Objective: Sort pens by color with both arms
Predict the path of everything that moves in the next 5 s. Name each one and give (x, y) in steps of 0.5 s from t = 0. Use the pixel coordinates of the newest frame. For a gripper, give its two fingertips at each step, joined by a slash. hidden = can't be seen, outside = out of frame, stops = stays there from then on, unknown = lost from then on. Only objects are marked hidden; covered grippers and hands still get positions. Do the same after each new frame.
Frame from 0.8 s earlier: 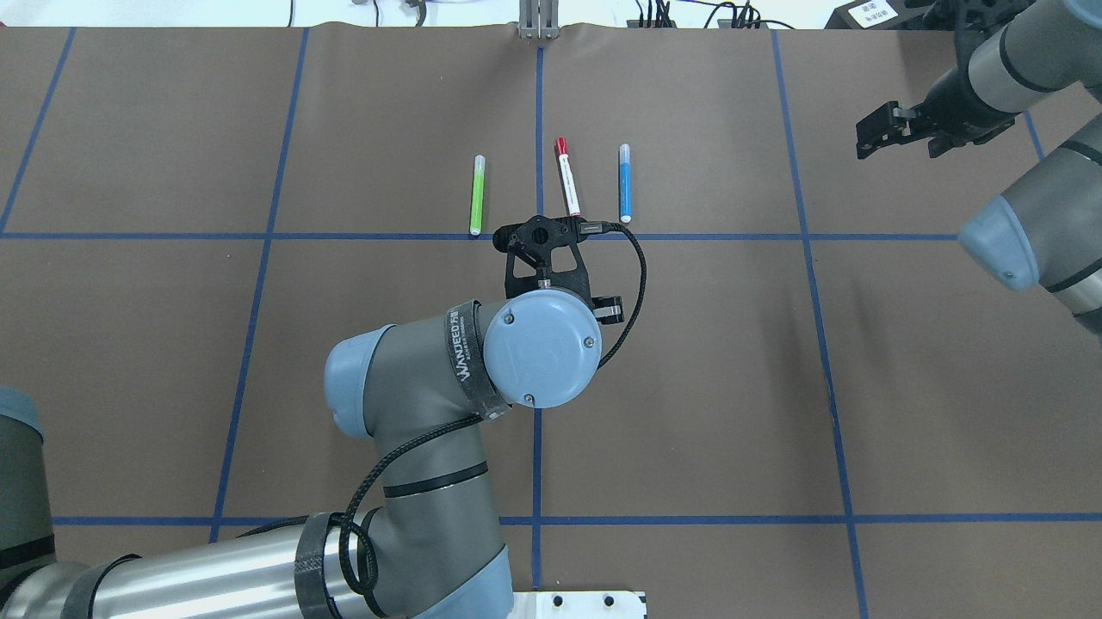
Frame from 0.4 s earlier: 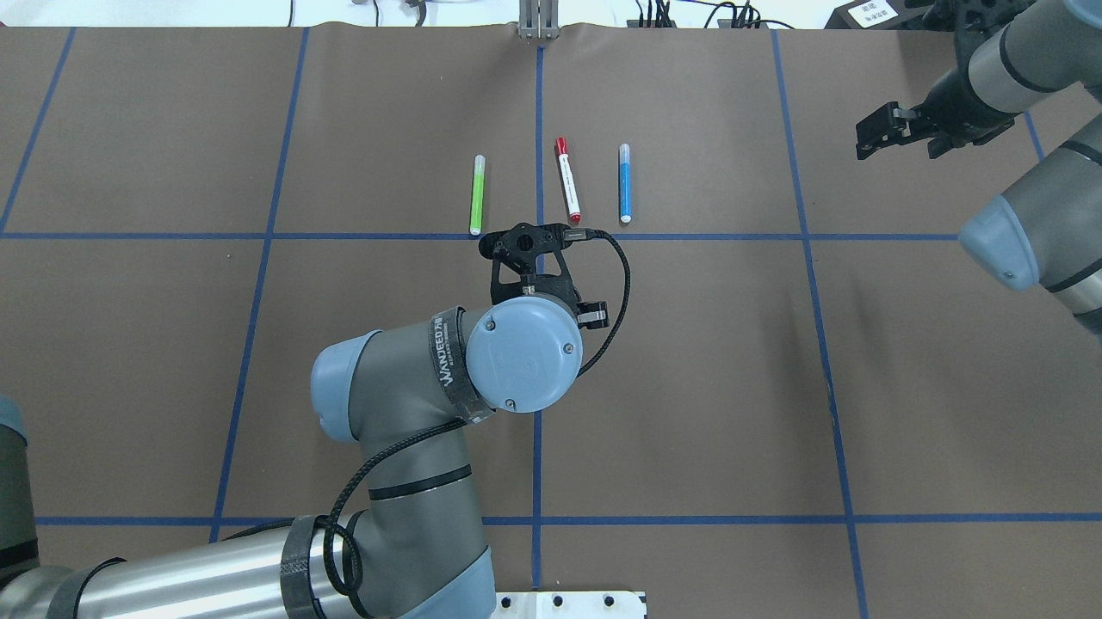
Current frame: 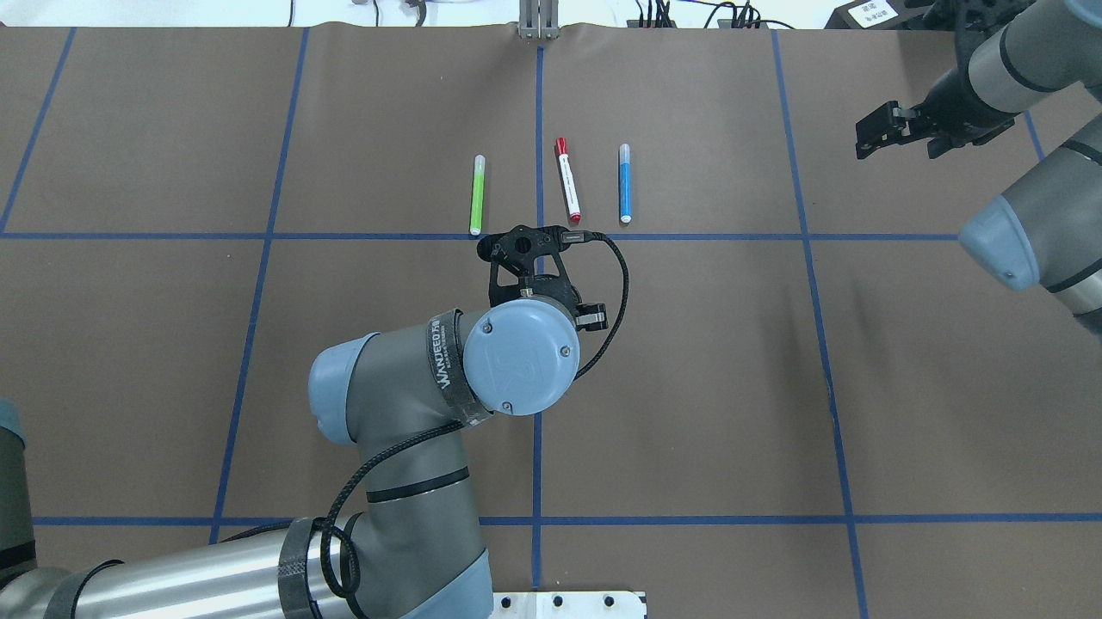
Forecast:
yellow highlighter pen: hidden hidden hidden hidden hidden hidden hidden (410, 143) (429, 172) (429, 175) (452, 174)
robot's left gripper: (530, 319)/(563, 315) (534, 327)/(566, 323) (540, 326)/(559, 324) (552, 315)/(565, 313) (541, 249)/(555, 246) (466, 166)/(479, 162) (430, 108)/(441, 103) (406, 130)/(416, 125) (422, 165)/(432, 161) (421, 171)/(432, 167) (408, 176)/(450, 160)
robot's right gripper: (859, 154)/(925, 153) (858, 154)/(924, 153) (857, 154)/(923, 153) (856, 154)/(922, 153) (851, 150)/(917, 150) (848, 147)/(914, 146) (842, 141)/(907, 139) (834, 135)/(900, 134) stops

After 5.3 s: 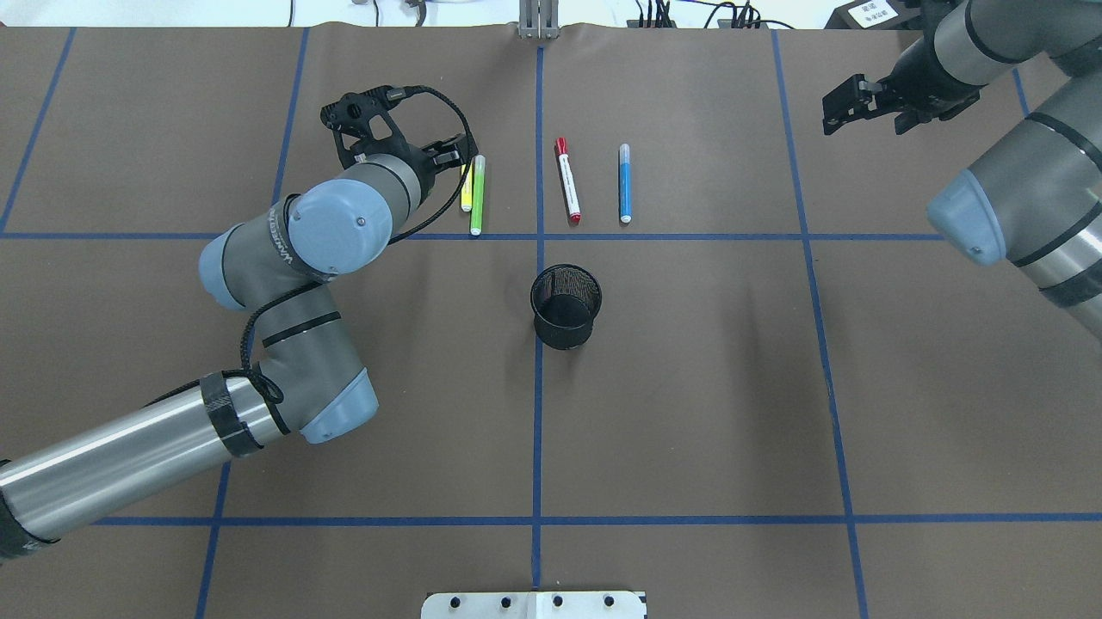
robot's left gripper: (397, 161)/(455, 142) (267, 126)/(334, 127) (72, 121)/(143, 141) outside/(7, 180) outside outside outside outside outside outside outside
robot's right gripper: (827, 129)/(893, 129) (840, 123)/(906, 123) (885, 125)/(951, 123) (949, 144)/(1013, 141) (1009, 172)/(1073, 170) (1026, 191)/(1086, 193) (1047, 195)/outside stops

